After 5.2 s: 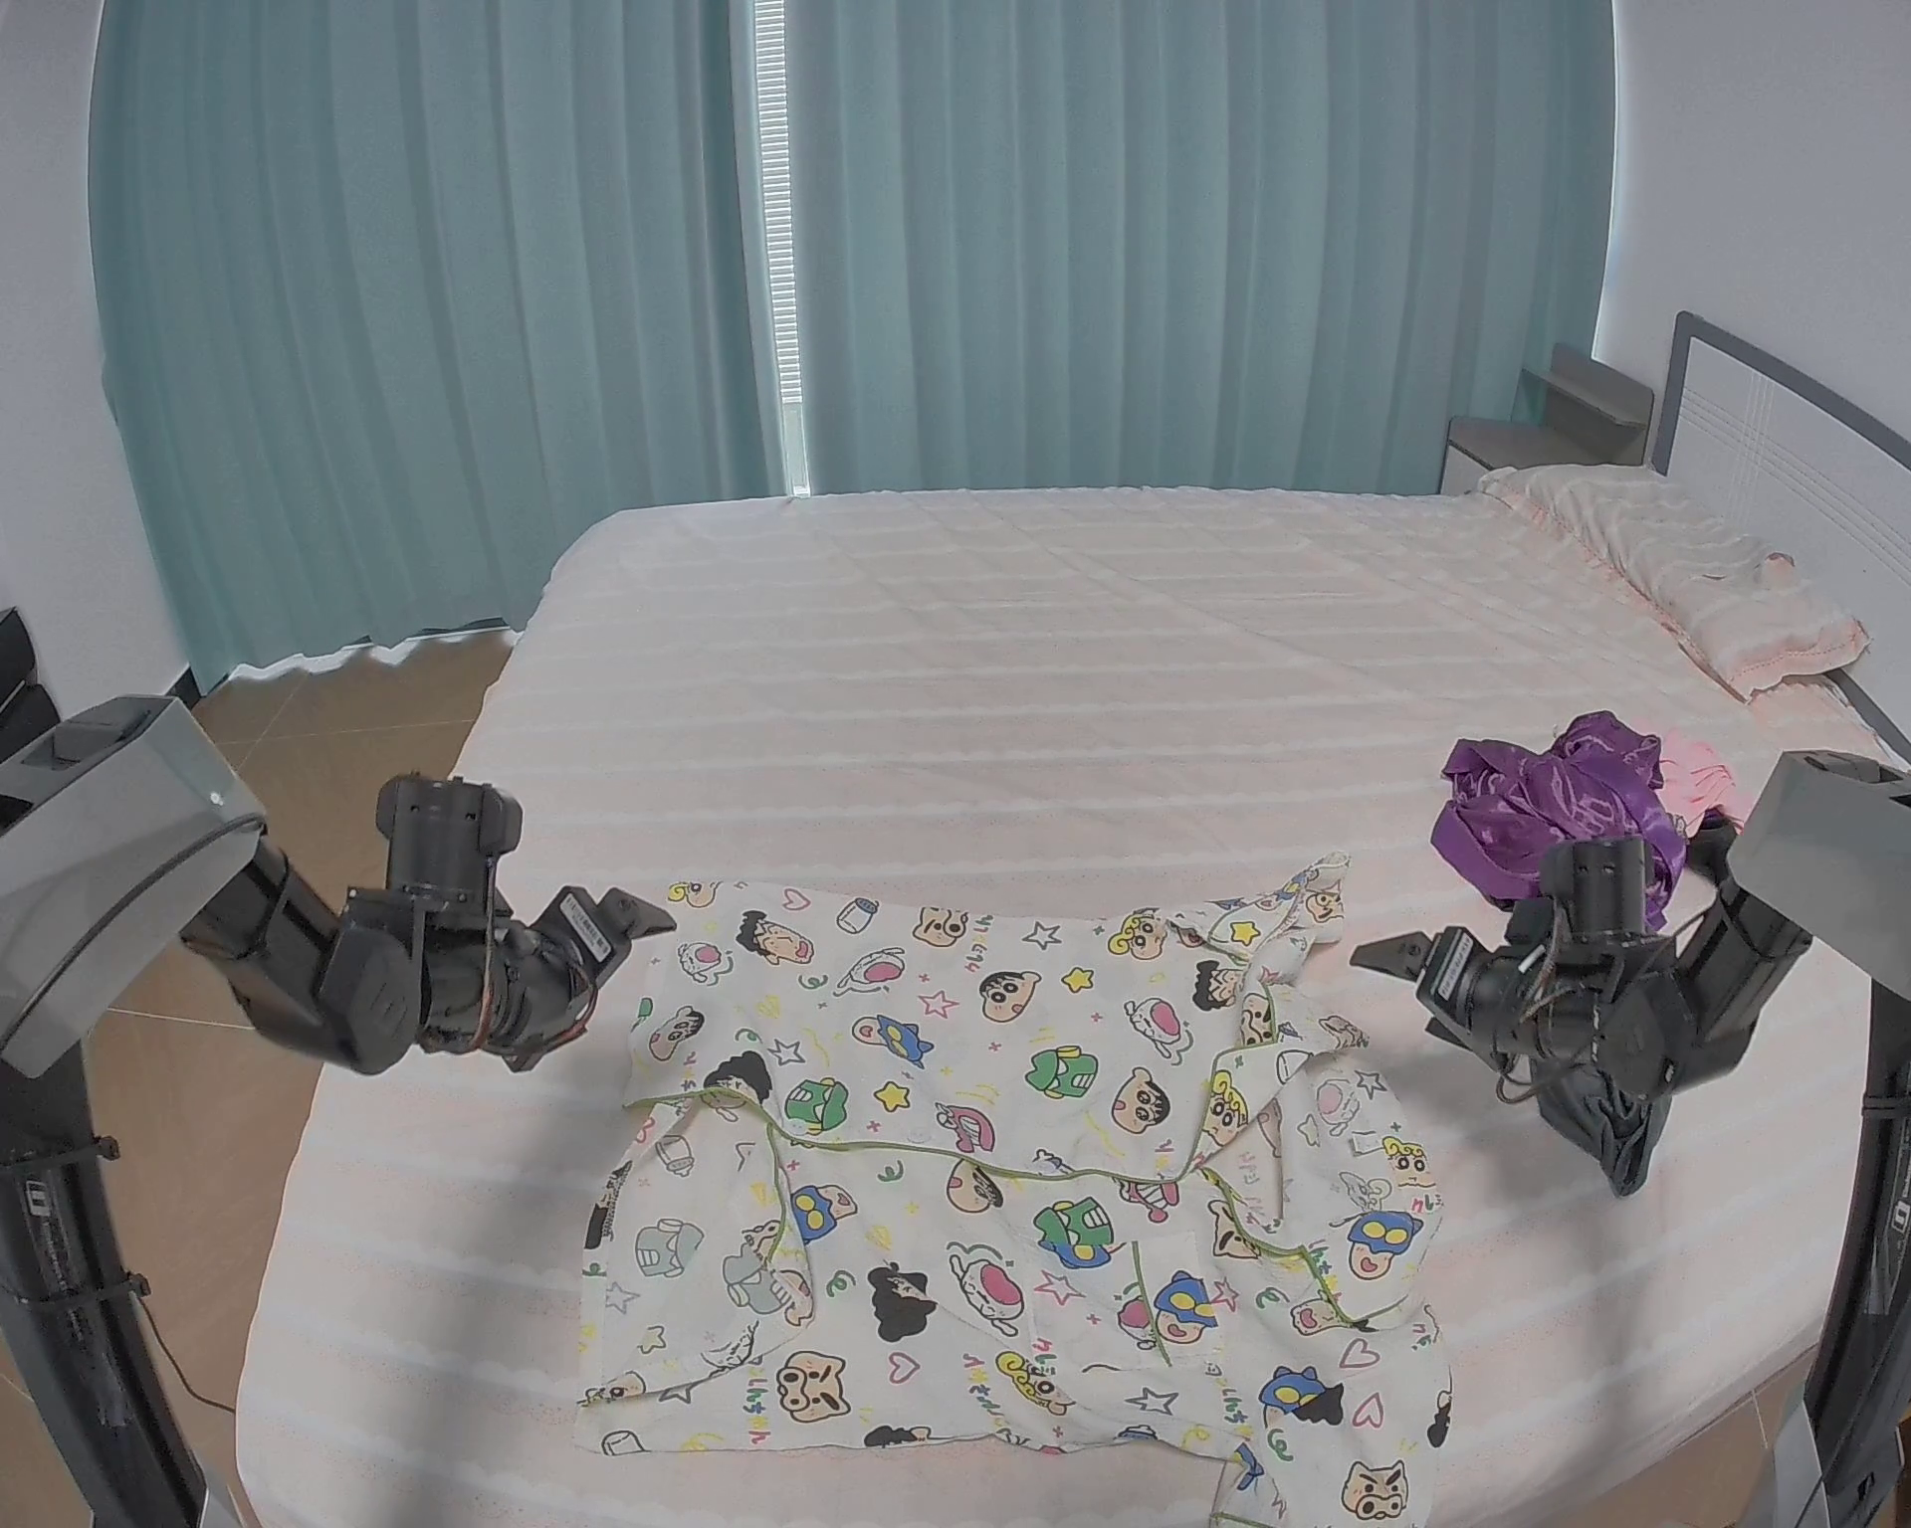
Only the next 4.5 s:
robot's left gripper: (583, 1041)/(666, 944) (610, 1128)/(677, 1015) (620, 1145)/(687, 1036) (621, 1150)/(689, 1042) (619, 1160)/(688, 1053) (619, 1181)/(689, 1076) (674, 1211)/(760, 1115) (737, 1241)/(856, 1180) (745, 1247)/(859, 1204) (776, 1228)/(782, 1226)
robot's right gripper: (1362, 974)/(1434, 1035) (1354, 1100)/(1425, 1127) (1347, 1097)/(1419, 1125) (1371, 1124)/(1374, 1126) (1458, 1085)/(1461, 1087) (1500, 1065)/(1504, 1067) (1477, 1037)/(1541, 1077) (1470, 1027)/(1540, 1070) stops

